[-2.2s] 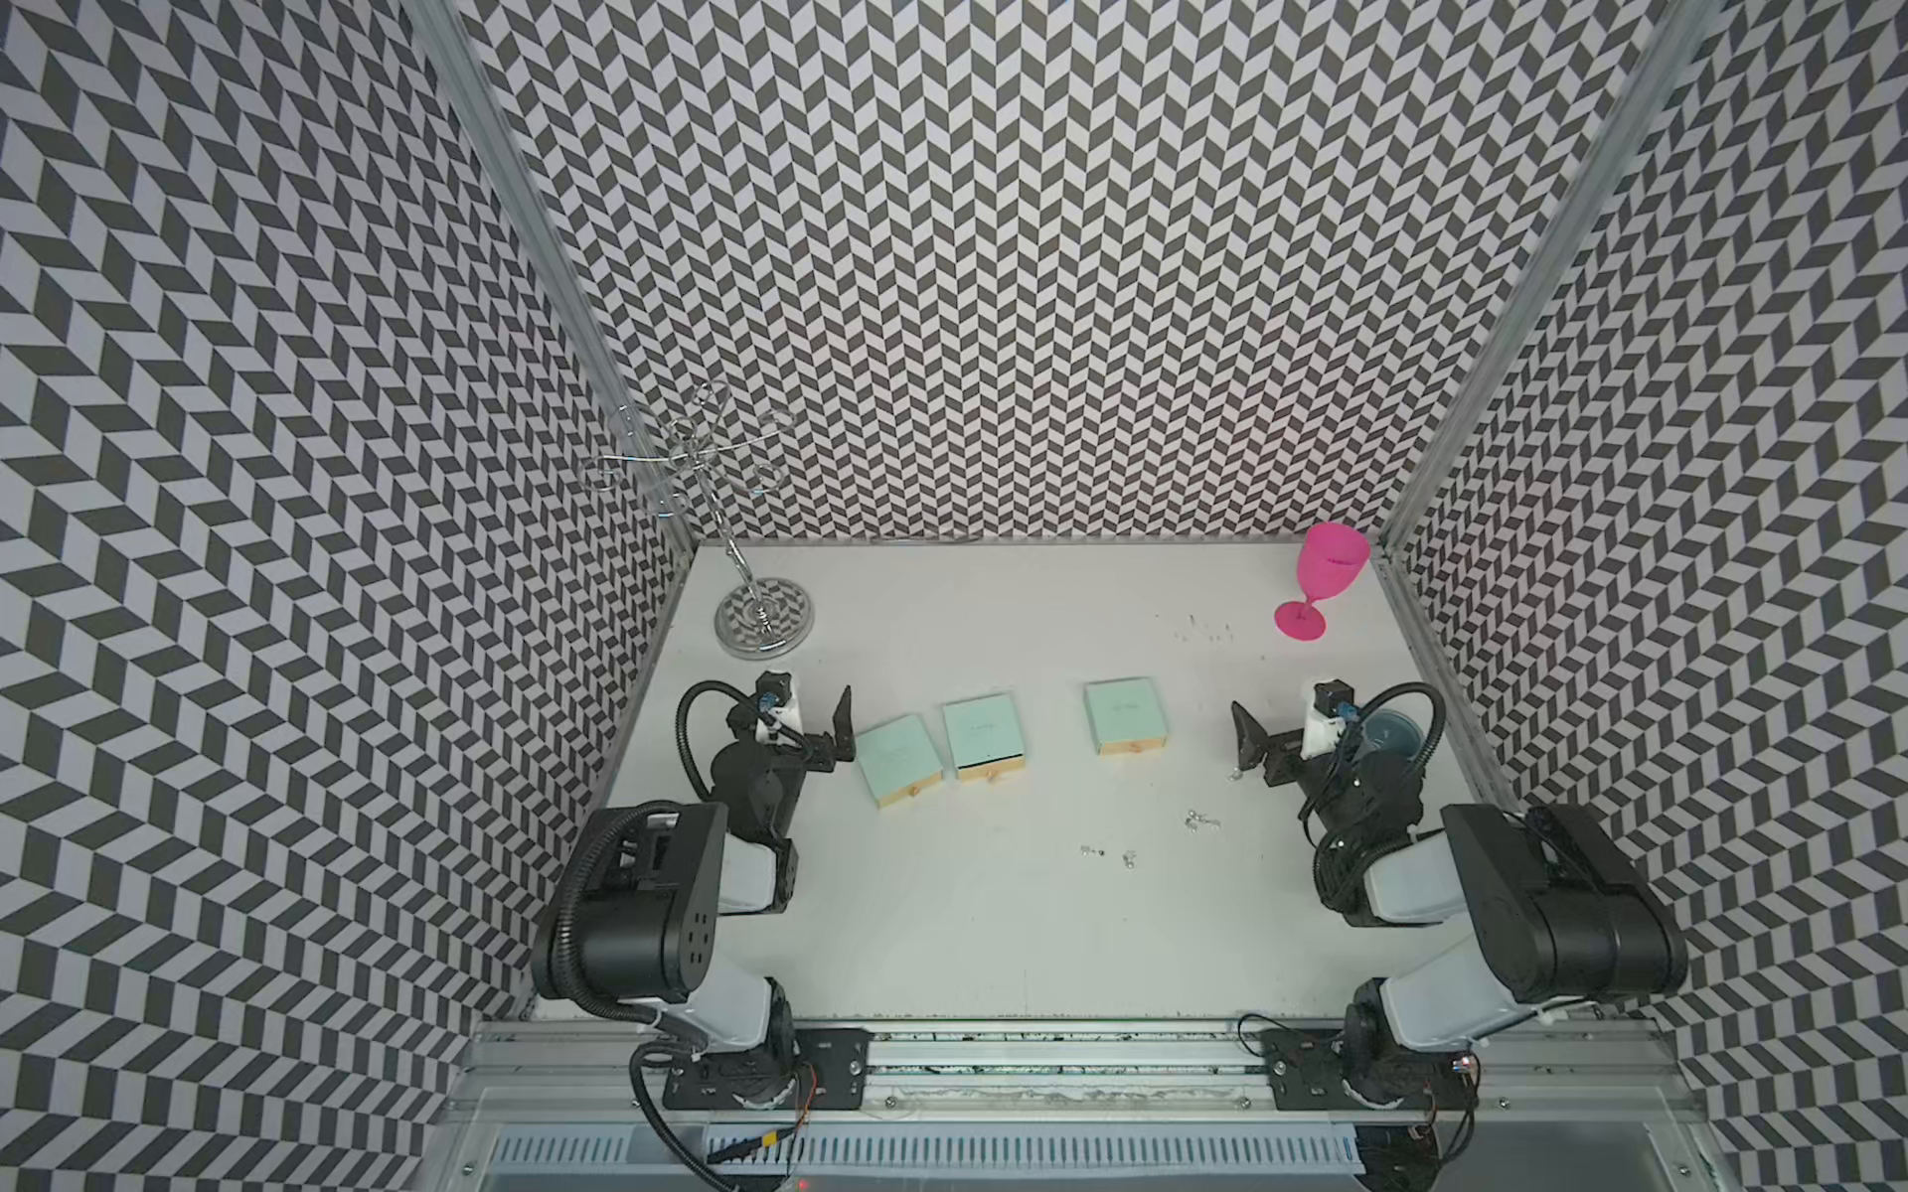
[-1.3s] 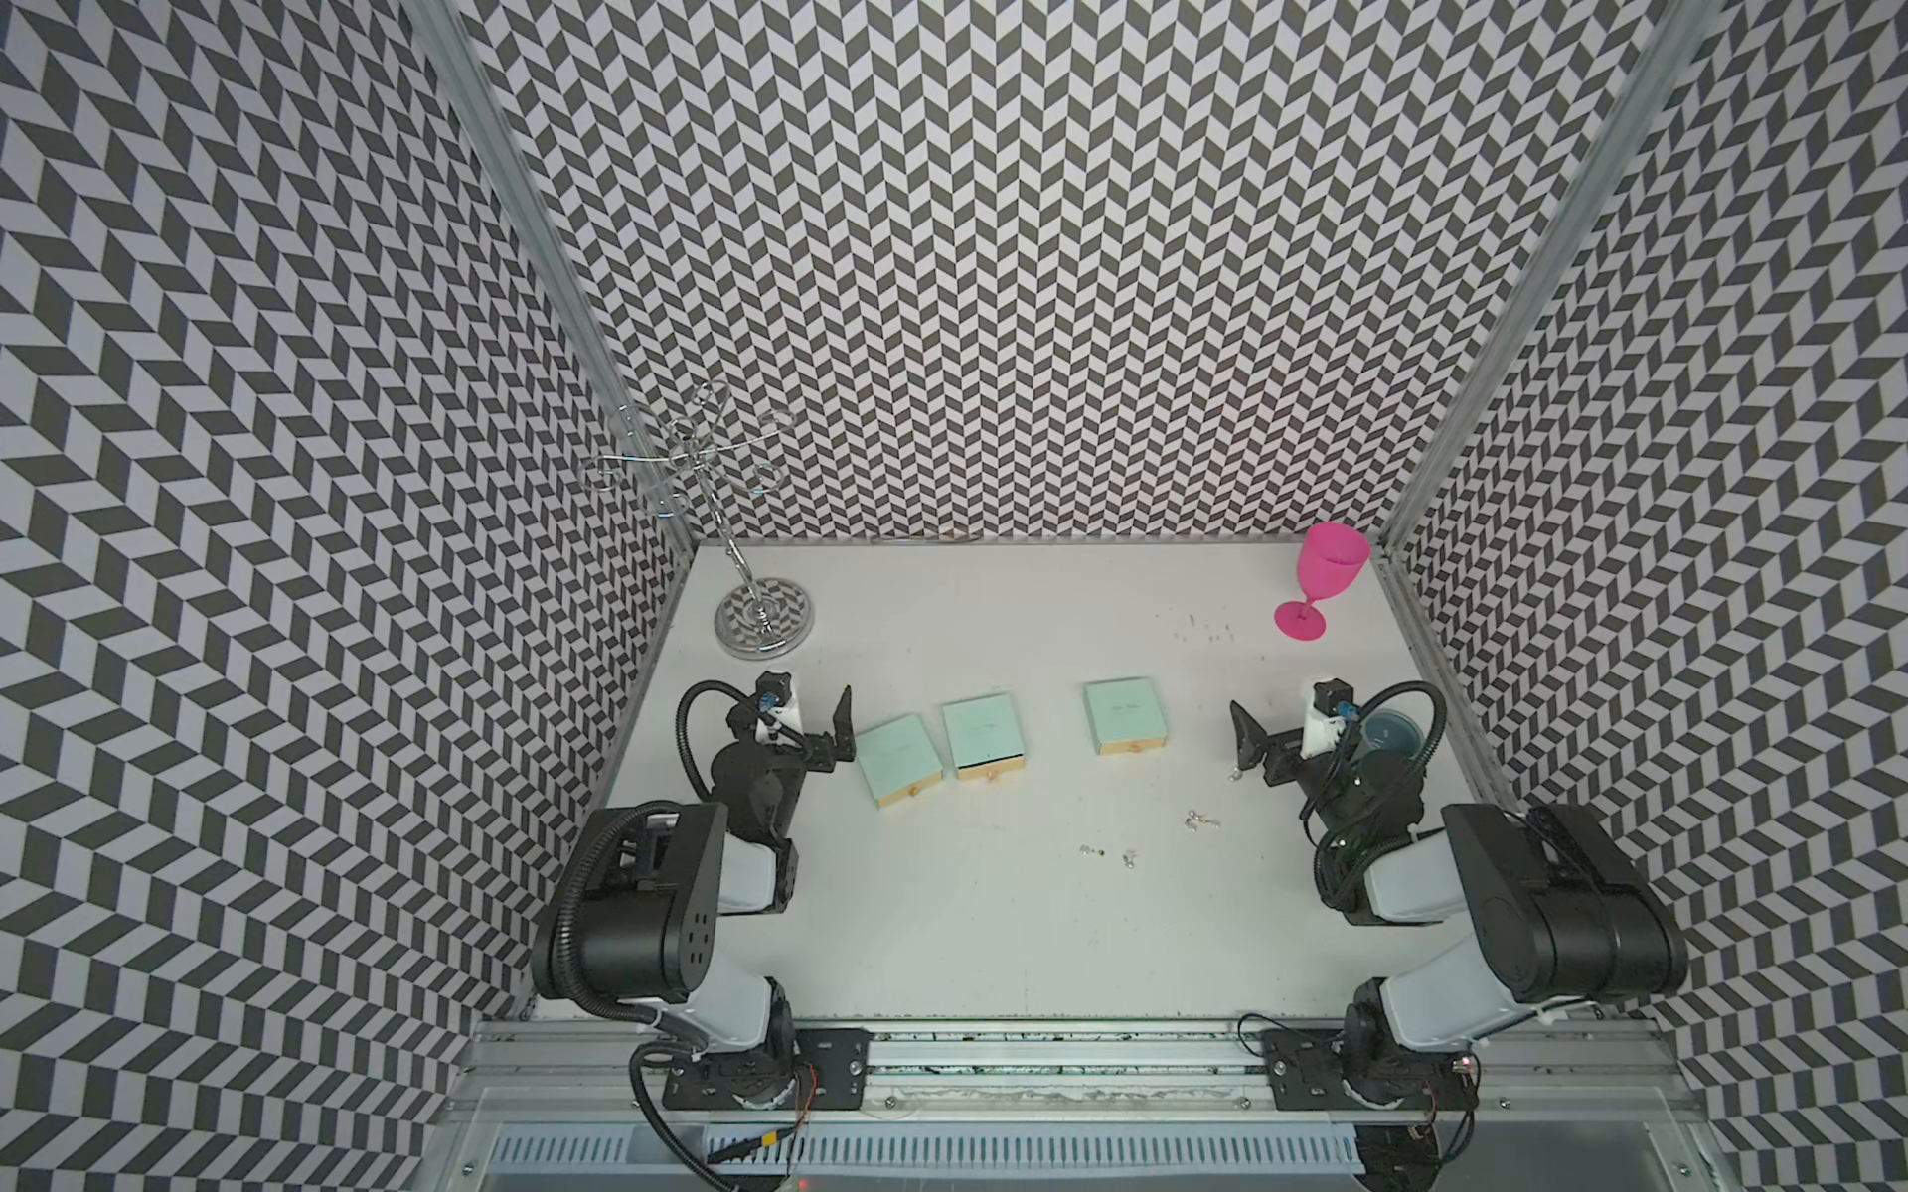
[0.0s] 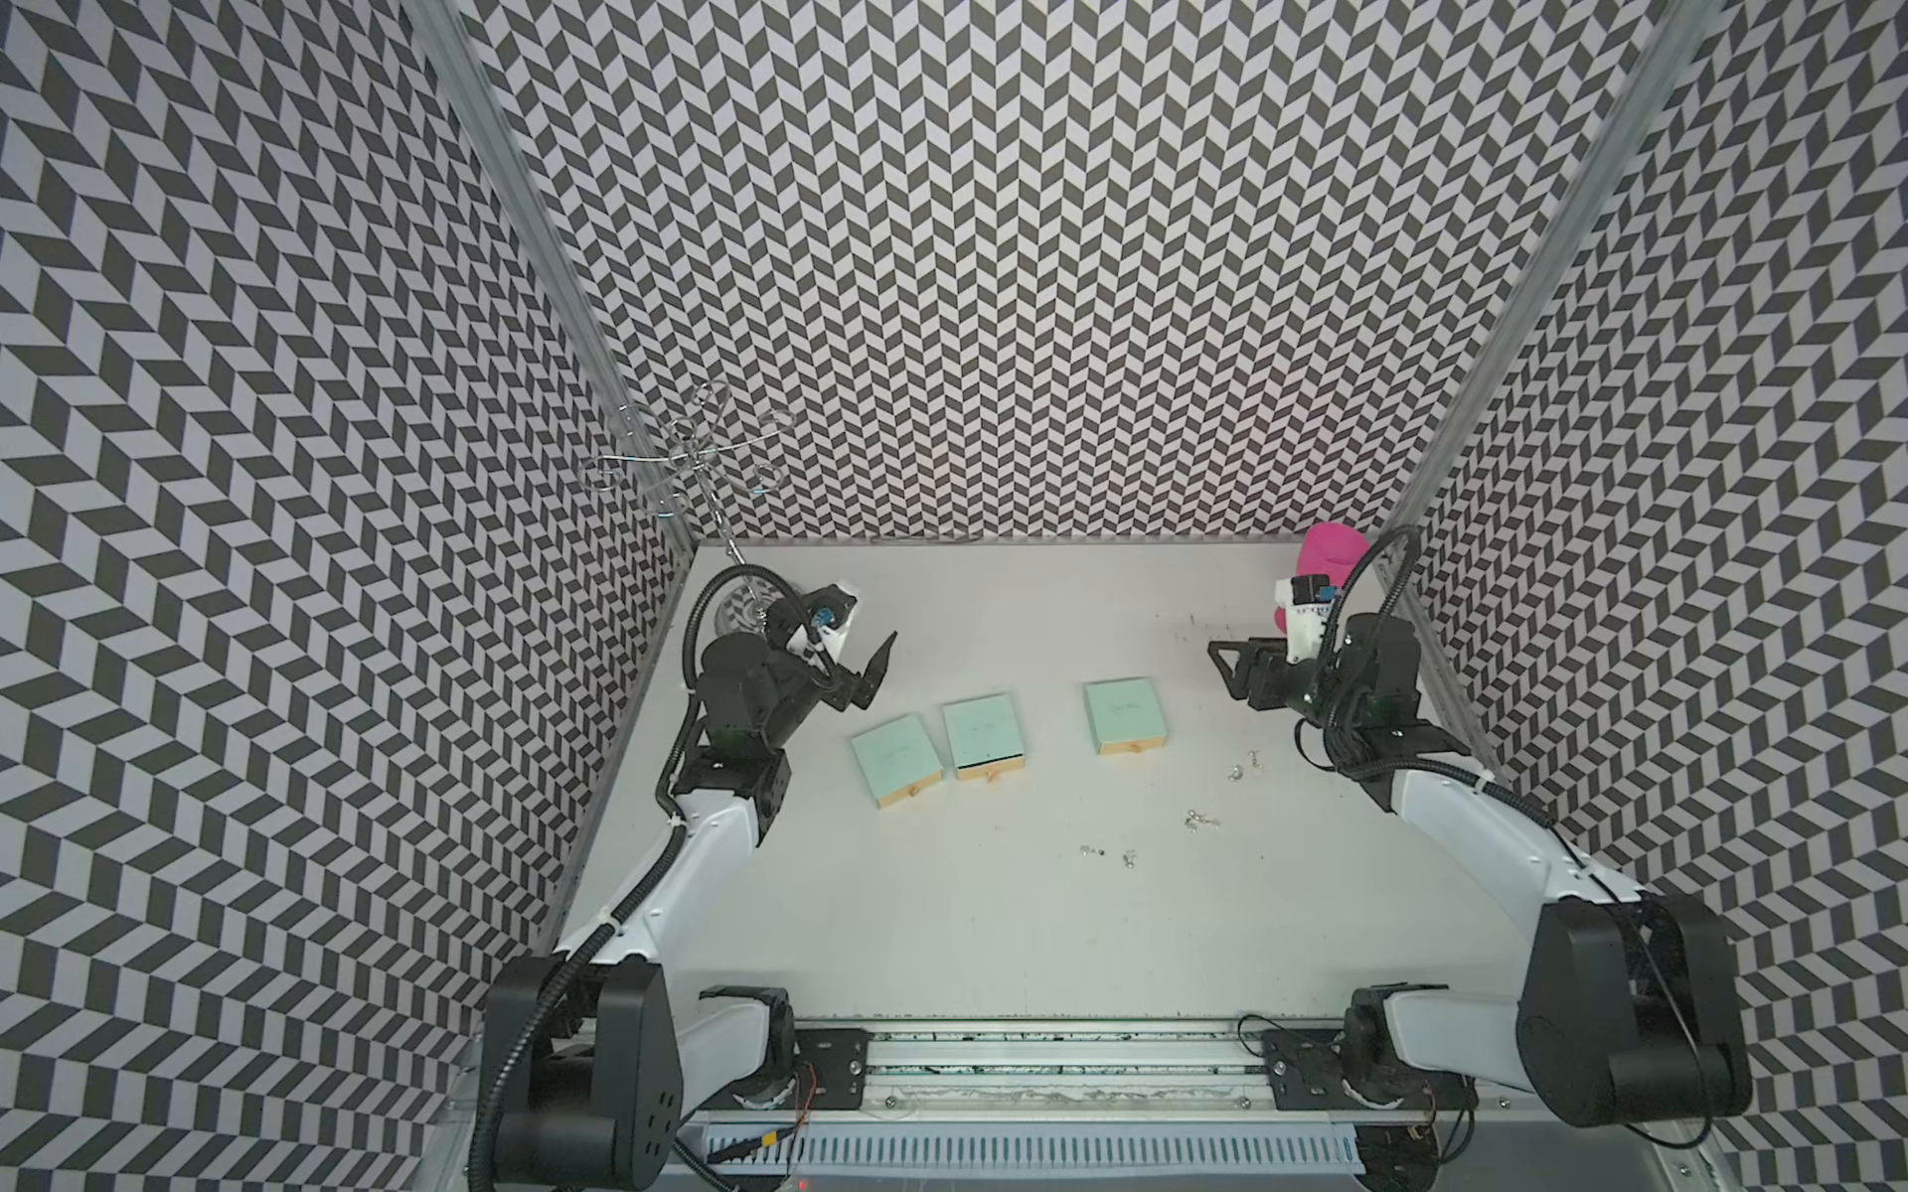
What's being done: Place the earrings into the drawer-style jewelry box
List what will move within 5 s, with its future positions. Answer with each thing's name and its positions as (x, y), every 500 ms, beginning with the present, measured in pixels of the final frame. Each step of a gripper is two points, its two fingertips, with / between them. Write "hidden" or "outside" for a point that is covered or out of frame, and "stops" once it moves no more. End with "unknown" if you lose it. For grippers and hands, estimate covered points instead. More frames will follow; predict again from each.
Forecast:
left gripper: (897, 629)/(888, 653) (928, 620)/(914, 639) (965, 616)/(950, 633) (986, 610)/(971, 626) (998, 621)/(982, 627) (1009, 631)/(990, 627) (1031, 631)/(1011, 622) (1067, 641)/(1050, 626) (1082, 675)/(1067, 660) (1081, 682)/(1069, 670) (1090, 691)/(1078, 680)
right gripper: (1207, 644)/(1234, 700) (1163, 683)/(1192, 711) (1130, 671)/(1143, 684) (1107, 668)/(1119, 679) (1115, 675)/(1127, 687) (1119, 685)/(1131, 696) (1109, 683)/(1121, 692) (1135, 720)/(1147, 730) (1137, 752)/(1149, 764) stops

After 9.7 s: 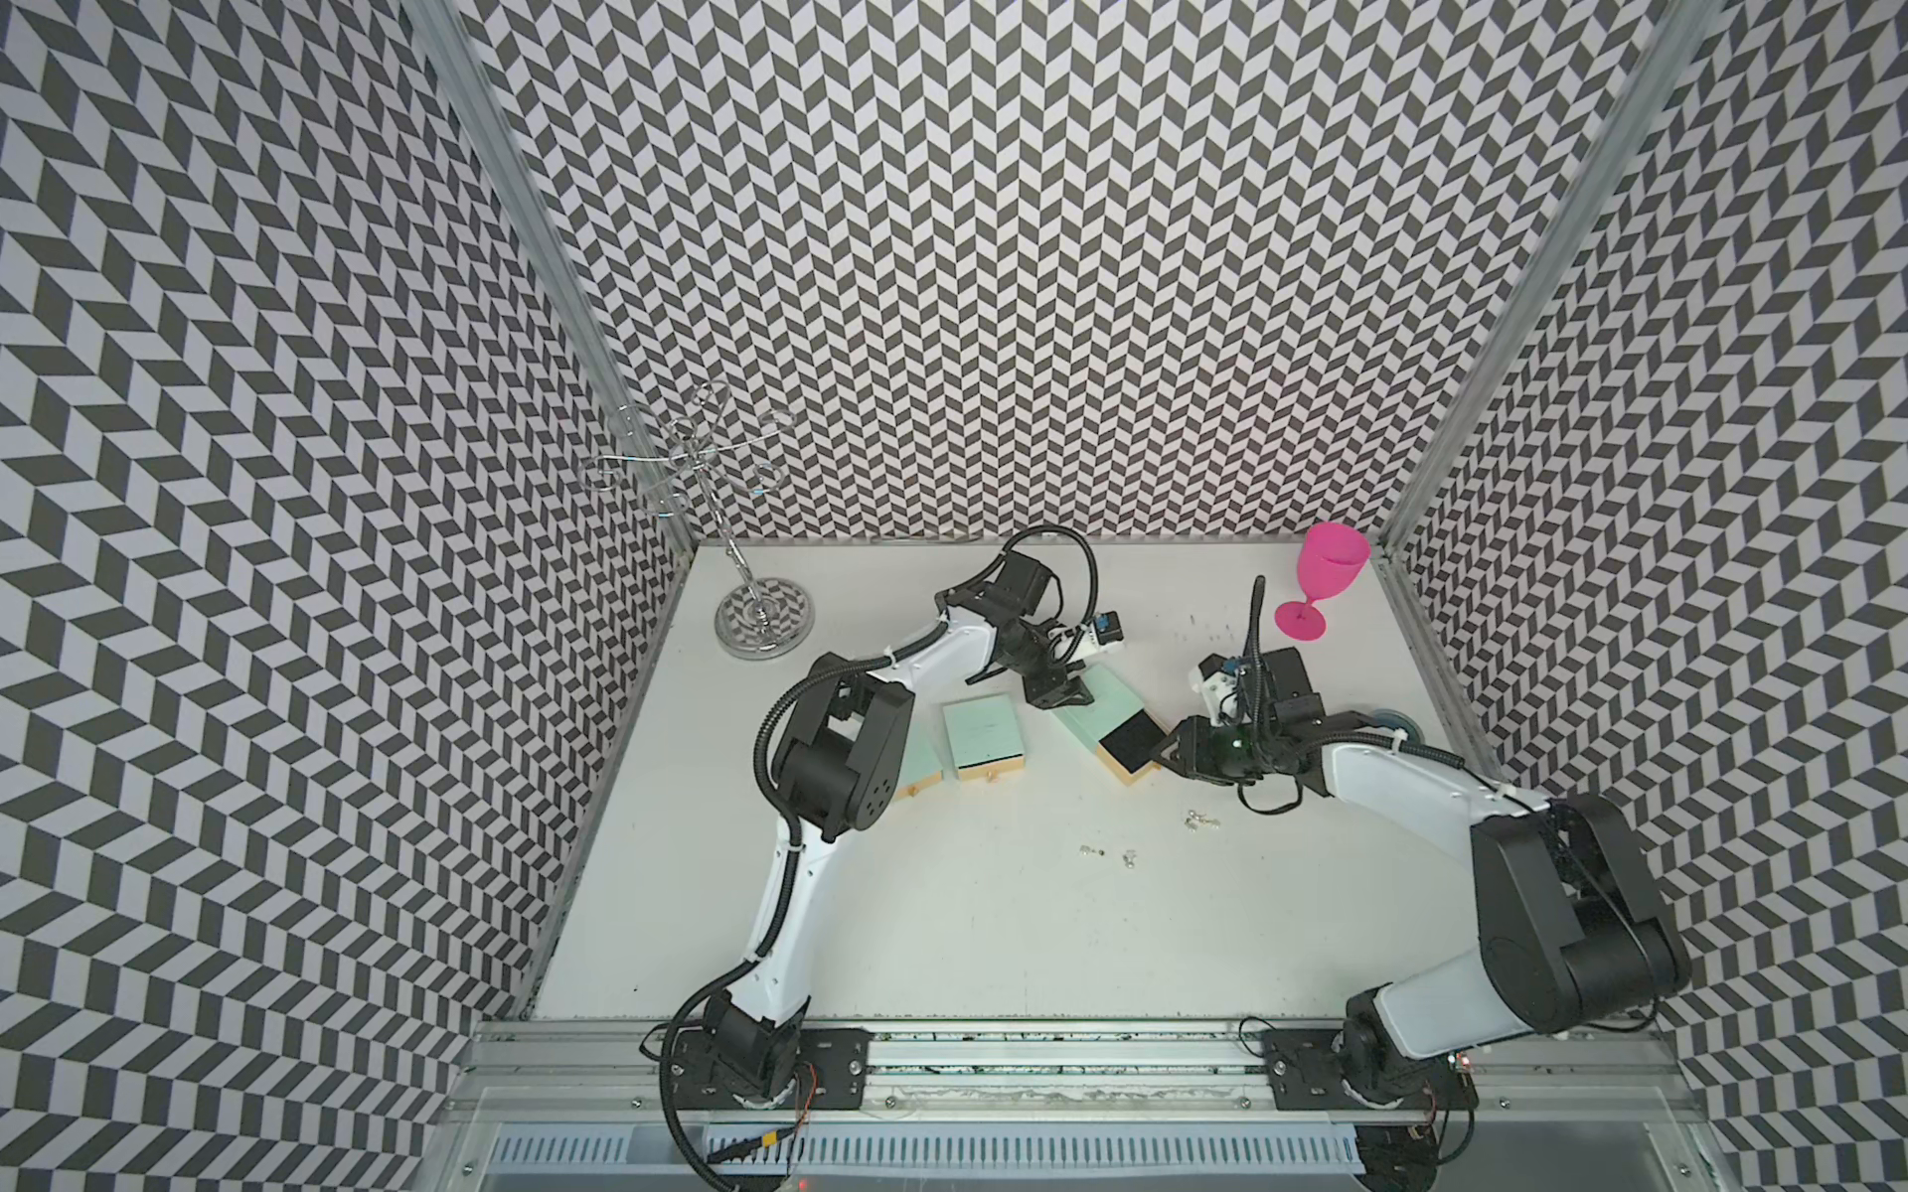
left gripper: (1094, 700)/(1085, 685) (1103, 662)/(1085, 647) (1063, 625)/(1038, 608) (1036, 609)/(1009, 589) (1027, 608)/(1000, 587) stops
right gripper: (1151, 751)/(1166, 769) (1216, 733)/(1228, 748) (1225, 754)/(1239, 765) (1228, 765)/(1243, 774) (1228, 766)/(1243, 775) (1227, 764)/(1241, 773) (1225, 760)/(1240, 769) stops

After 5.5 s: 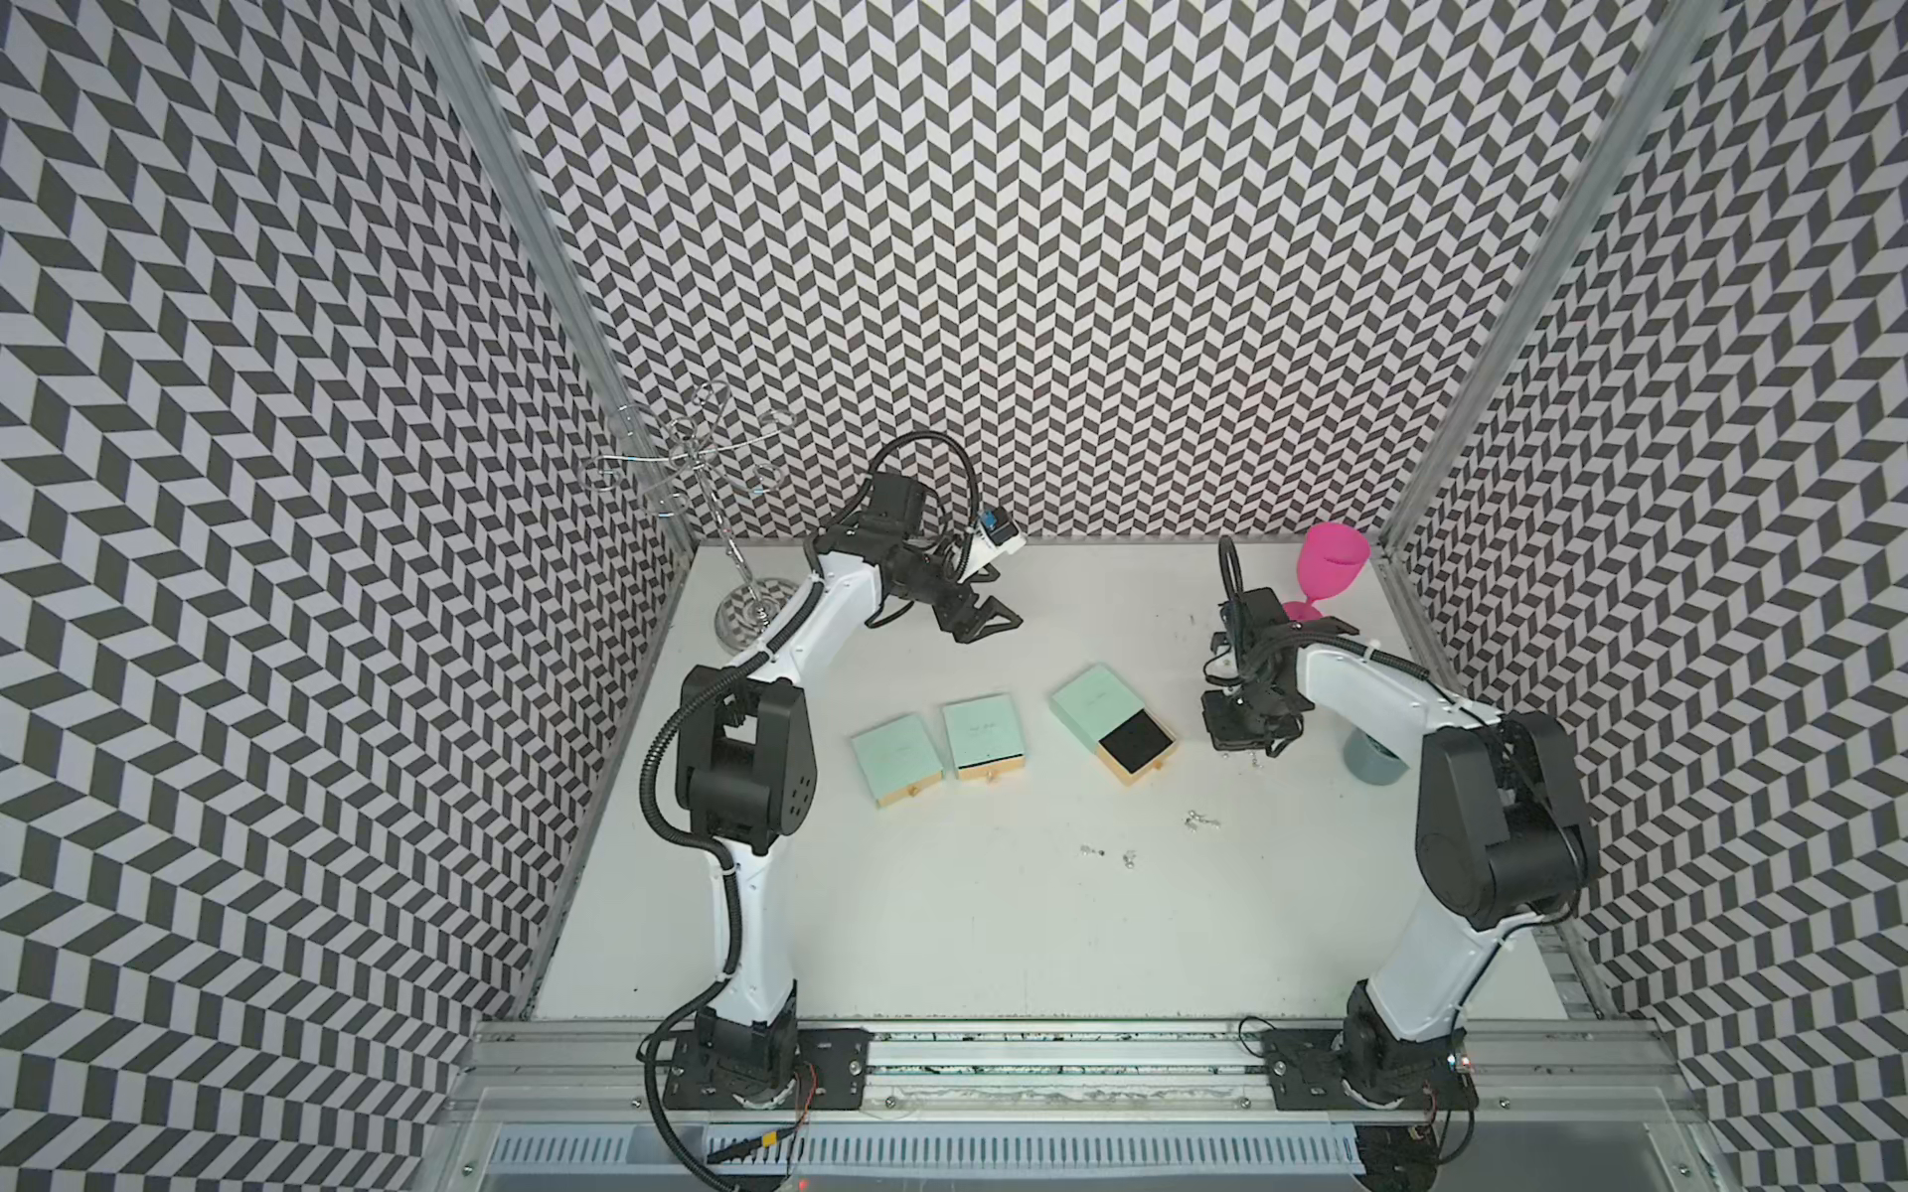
right gripper: (1225, 748)/(1231, 751) (1171, 721)/(1177, 724) (1126, 727)/(1132, 730) stops

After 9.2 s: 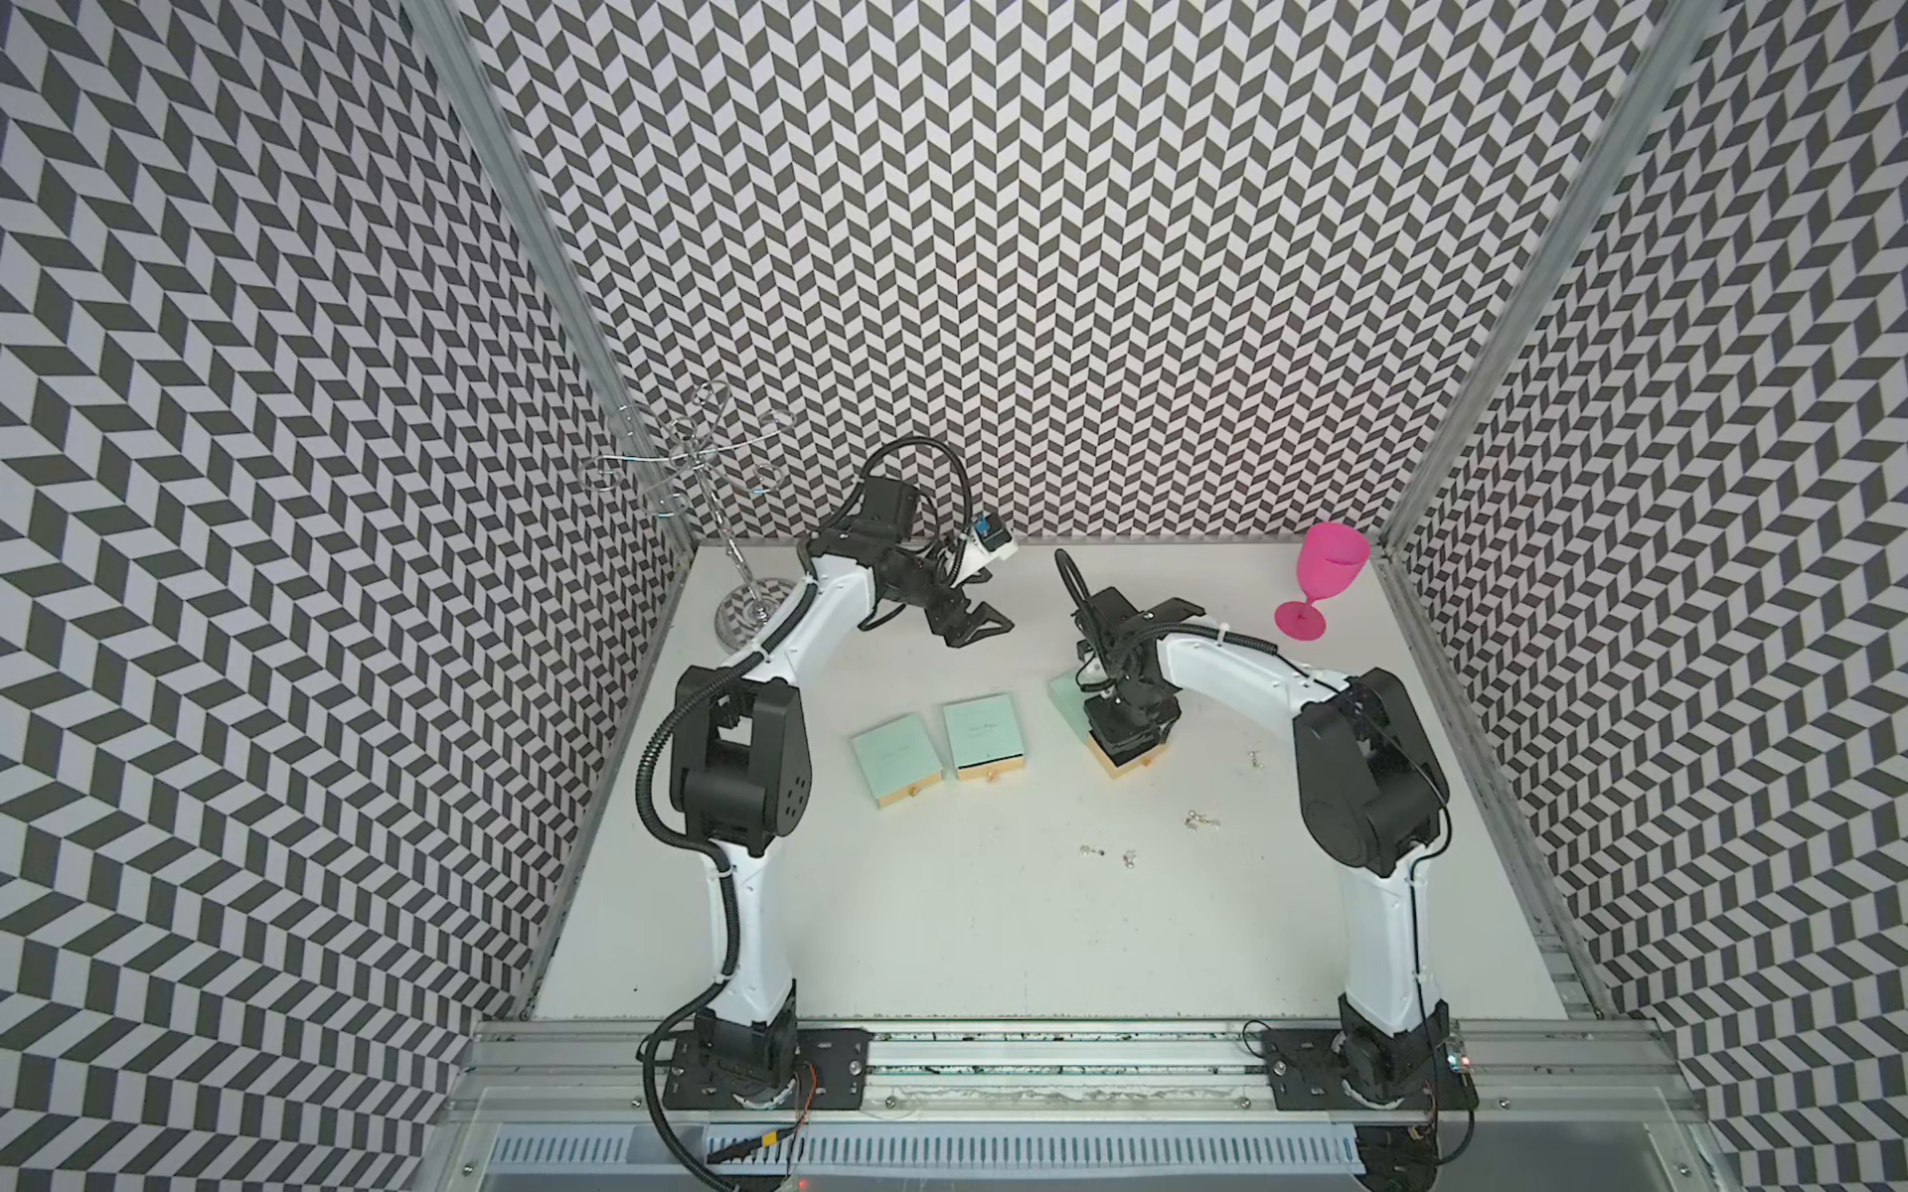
right gripper: (1109, 739)/(1115, 742) (1108, 741)/(1115, 745) (1106, 742)/(1115, 748) (1111, 727)/(1123, 732) (1151, 725)/(1167, 731) (1193, 729)/(1211, 735) (1212, 738)/(1231, 744) (1231, 746)/(1251, 752) (1239, 755)/(1255, 758) stops

